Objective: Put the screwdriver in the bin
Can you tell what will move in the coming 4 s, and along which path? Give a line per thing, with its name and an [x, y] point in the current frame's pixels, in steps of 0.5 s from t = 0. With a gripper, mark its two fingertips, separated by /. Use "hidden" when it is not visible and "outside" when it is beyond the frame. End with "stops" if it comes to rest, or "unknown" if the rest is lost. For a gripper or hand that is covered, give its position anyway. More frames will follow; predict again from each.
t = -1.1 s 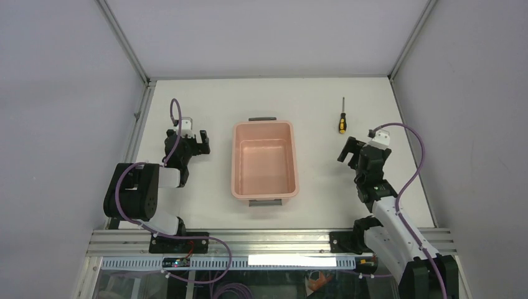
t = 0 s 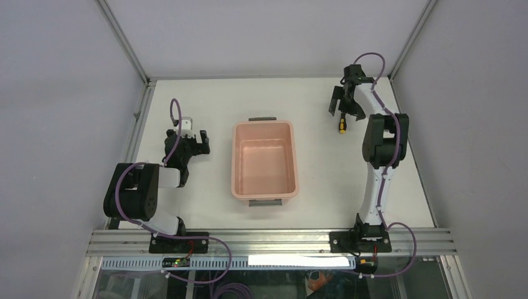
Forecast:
black and yellow screwdriver: [342, 116] [348, 107] [357, 89] [295, 101] [260, 153] [262, 170] stops
robot's right gripper: [335, 114]/[356, 119] [342, 125]/[344, 125] [355, 100]/[360, 102] [290, 111]/[295, 112] [259, 165]/[265, 164] [262, 183]/[268, 182] [248, 172]/[270, 167] [297, 113]/[325, 114] [350, 113]/[376, 121]

